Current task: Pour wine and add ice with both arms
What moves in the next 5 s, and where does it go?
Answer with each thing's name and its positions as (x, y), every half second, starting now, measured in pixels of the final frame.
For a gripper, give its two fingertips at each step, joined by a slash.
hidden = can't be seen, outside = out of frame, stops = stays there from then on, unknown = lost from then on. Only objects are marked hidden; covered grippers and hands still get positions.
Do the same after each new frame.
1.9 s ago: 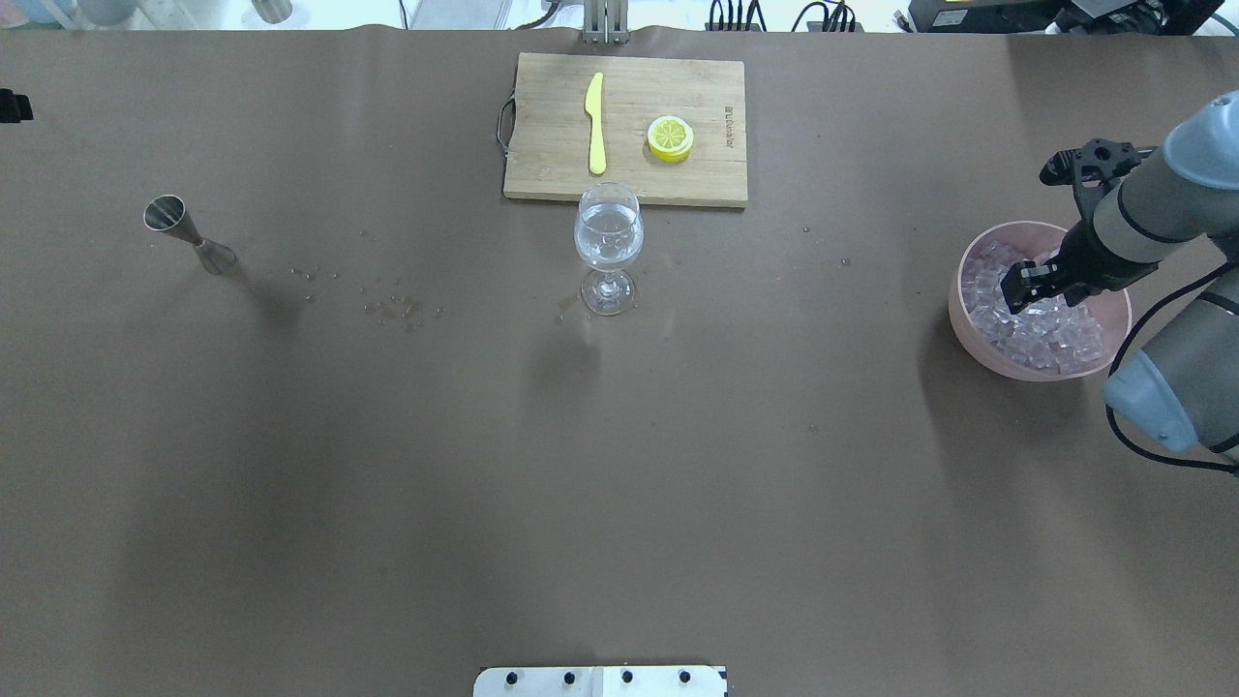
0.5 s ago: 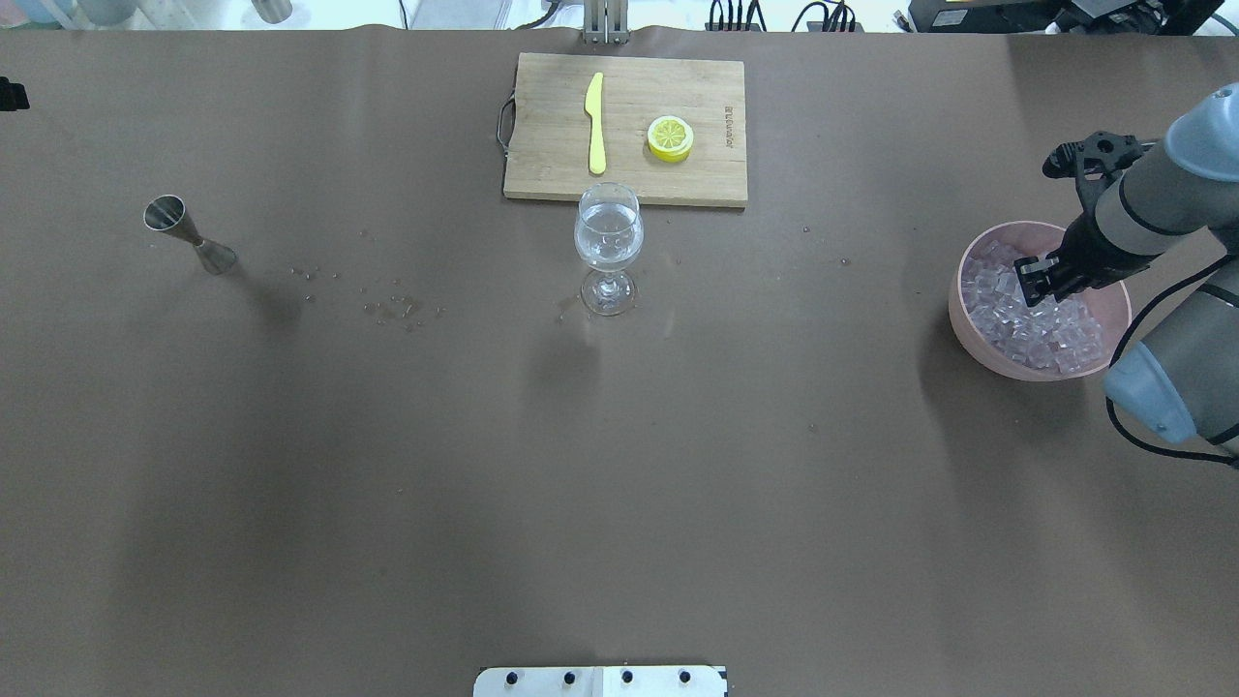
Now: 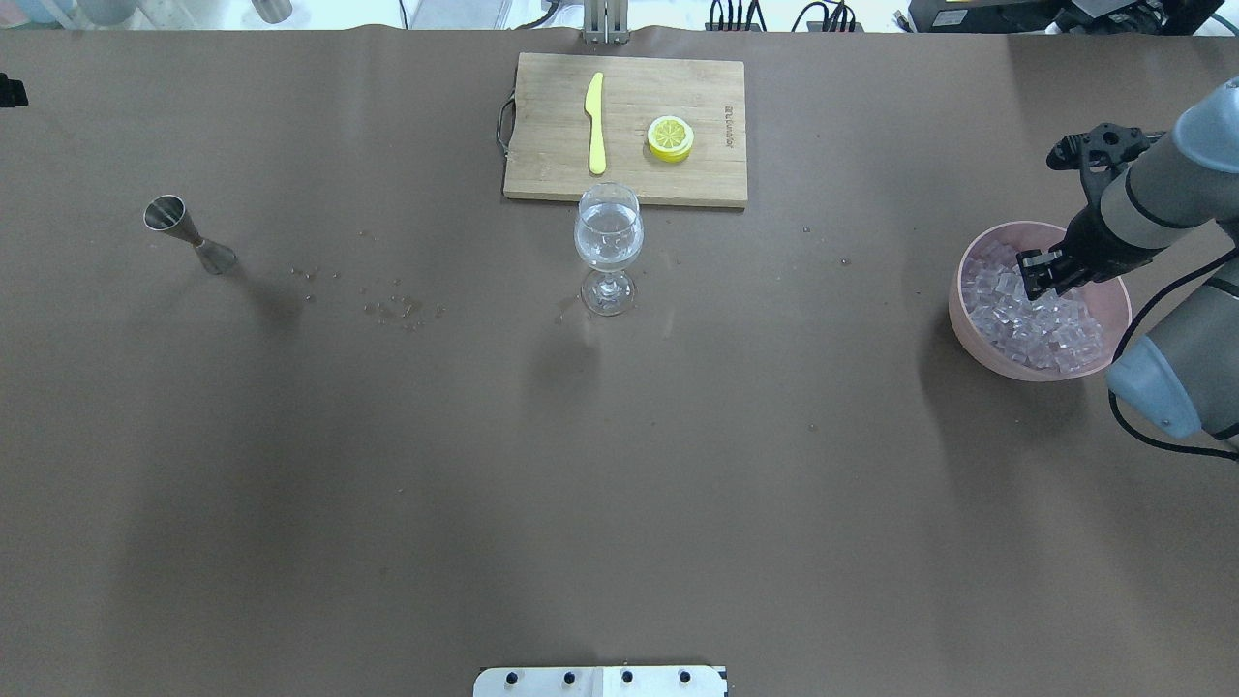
clear ice cube: (1032, 298) (1035, 238) (992, 206) (894, 196) (805, 190) (703, 182) (634, 182) (619, 189) (611, 205) (608, 232) (608, 232)
robot's left gripper: outside/(17, 87) outside/(8, 78) outside outside outside outside outside outside outside outside outside
robot's right gripper: (1037, 277)/(1057, 275) (1025, 229)/(1045, 228) (986, 194)/(1006, 193) (908, 171)/(929, 174) (756, 173)/(775, 179) (653, 157)/(673, 164) (626, 172)/(646, 178) (614, 179)/(634, 185) (599, 172)/(623, 181) (582, 156)/(649, 179) (650, 130)/(726, 155)

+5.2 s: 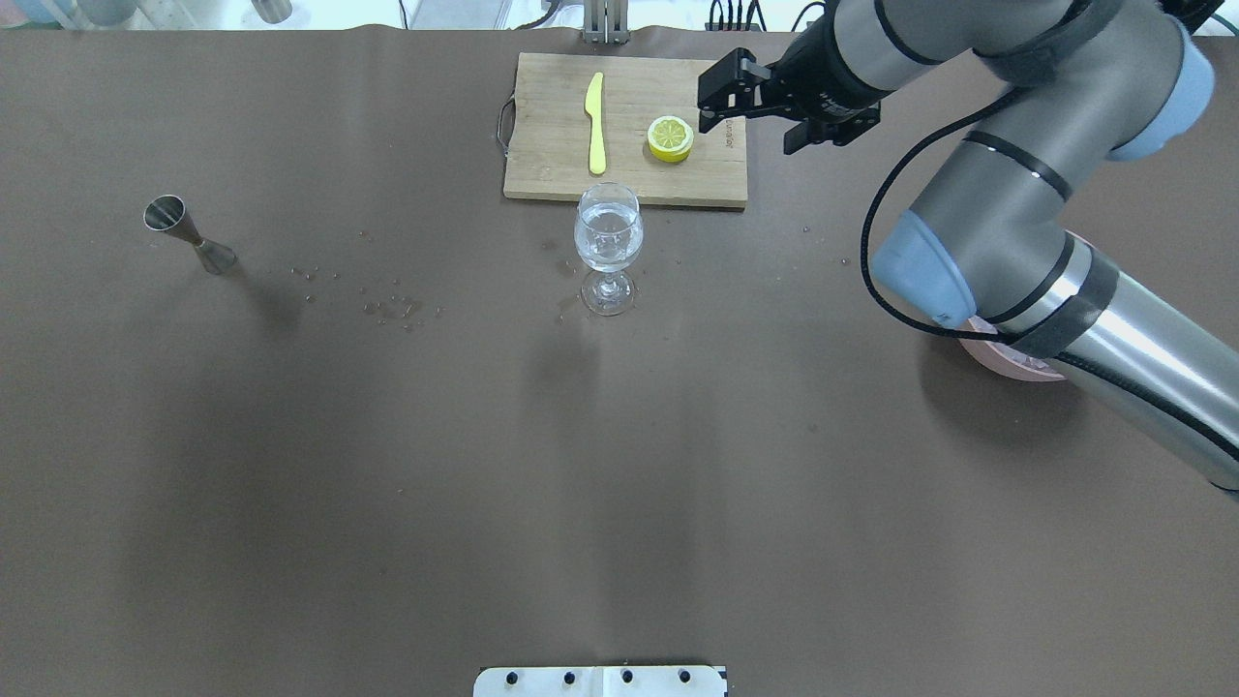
robot's right gripper: (707, 124)/(784, 144) (858, 113)/(939, 113) (1052, 125)/(1135, 104) (1202, 169)/outside outside outside outside outside outside outside outside

